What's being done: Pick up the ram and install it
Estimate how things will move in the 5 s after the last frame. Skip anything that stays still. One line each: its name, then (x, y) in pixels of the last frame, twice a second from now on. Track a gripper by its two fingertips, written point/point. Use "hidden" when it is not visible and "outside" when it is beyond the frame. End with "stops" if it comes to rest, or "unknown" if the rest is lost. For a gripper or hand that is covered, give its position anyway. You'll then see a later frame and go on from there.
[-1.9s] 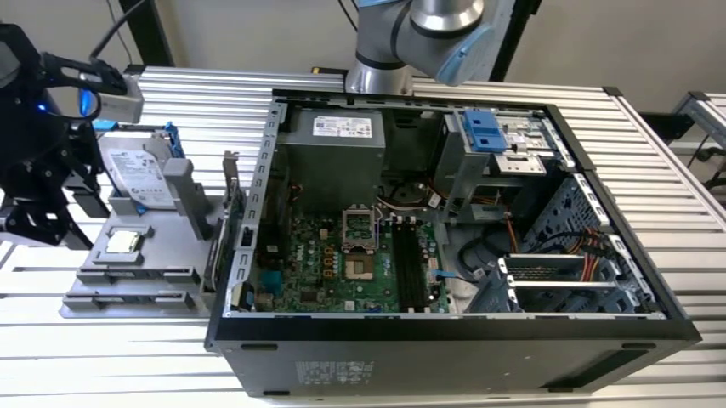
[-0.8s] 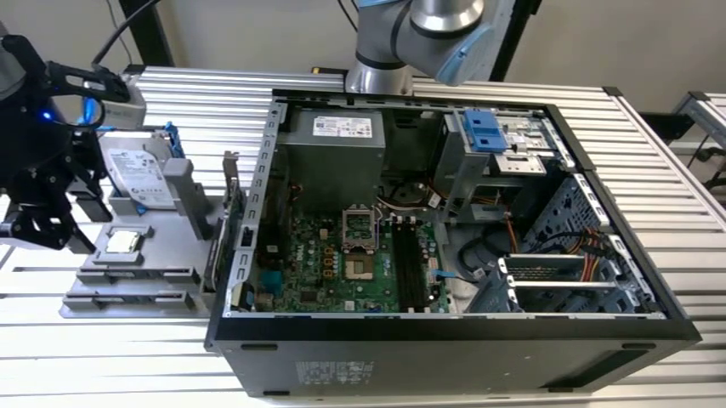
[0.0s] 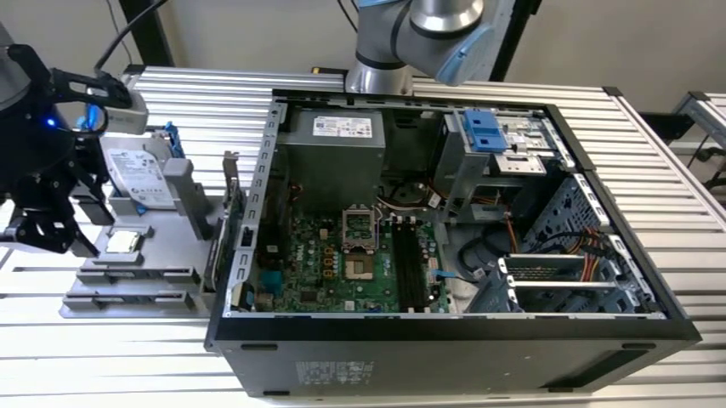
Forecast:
gripper: (107, 200)/(72, 266) (108, 202)/(73, 269) (109, 206)/(74, 272) (109, 209)/(74, 276) (108, 212)/(73, 279) (107, 215)/(72, 282) (107, 218)/(72, 286) (108, 222)/(73, 290) (109, 224)/(75, 292) stops

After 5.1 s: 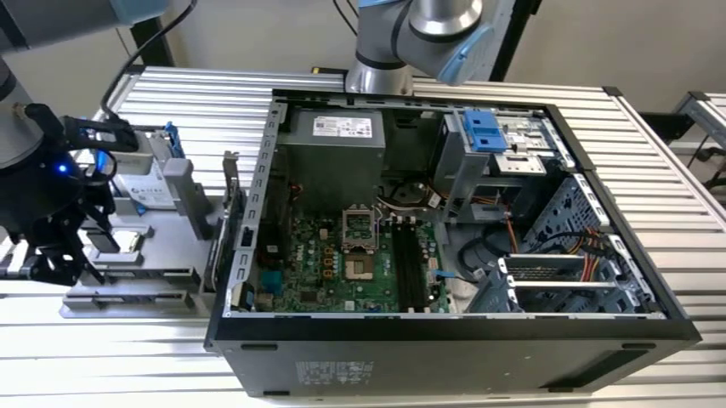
gripper: (112, 229)/(79, 296) (114, 231)/(82, 299) (116, 234)/(84, 301) (118, 236)/(86, 303) (119, 239)/(88, 305) (120, 240)/(89, 306) (120, 240)/(89, 306) (121, 241)/(90, 307) stops

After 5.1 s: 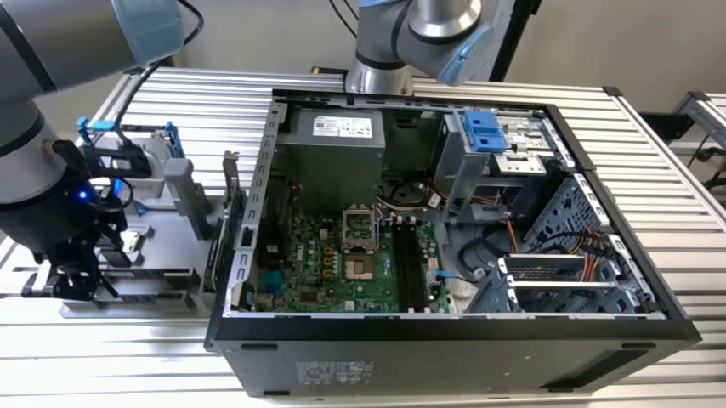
gripper: (124, 245)/(94, 310) (124, 245)/(94, 310) (125, 246)/(95, 311) (126, 247)/(96, 312) (127, 250)/(99, 314) (129, 252)/(101, 317) (130, 255)/(102, 320) (131, 257)/(103, 322) stops

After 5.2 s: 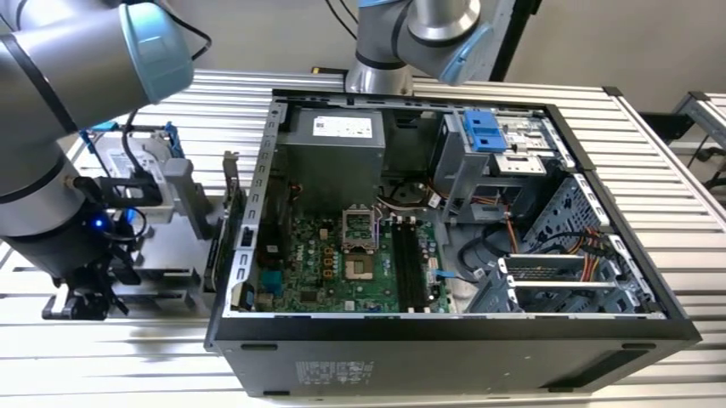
gripper: (133, 263)/(106, 328) (134, 265)/(107, 329) (135, 266)/(108, 330) (135, 266)/(109, 330) (135, 266)/(109, 330) (135, 266)/(109, 330) (127, 301)/(127, 301) stops

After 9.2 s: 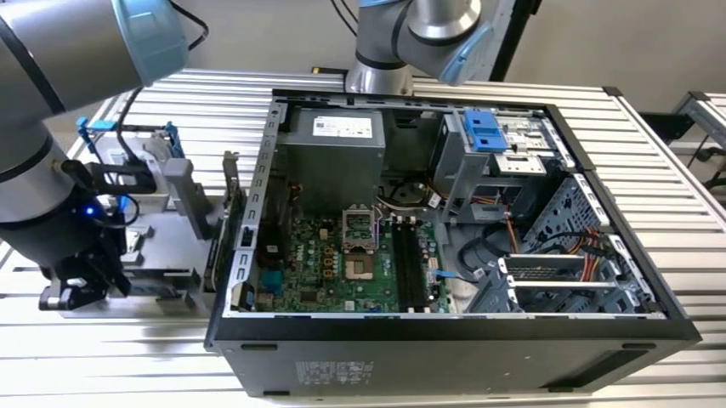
green RAM stick: (117, 289) (115, 287) (112, 285) (110, 282) (108, 279) (106, 277) (103, 274) (101, 272) (99, 270) (96, 267) (94, 265)
gripper: (119, 292)/(119, 292) (117, 290)/(117, 290) (115, 287)/(115, 287) (113, 284)/(113, 284) (111, 282)/(111, 282) (108, 279)/(108, 279) (106, 276)/(106, 276) (103, 273)/(103, 273) (101, 271)/(101, 271) (99, 268)/(99, 268) (97, 266)/(97, 266)

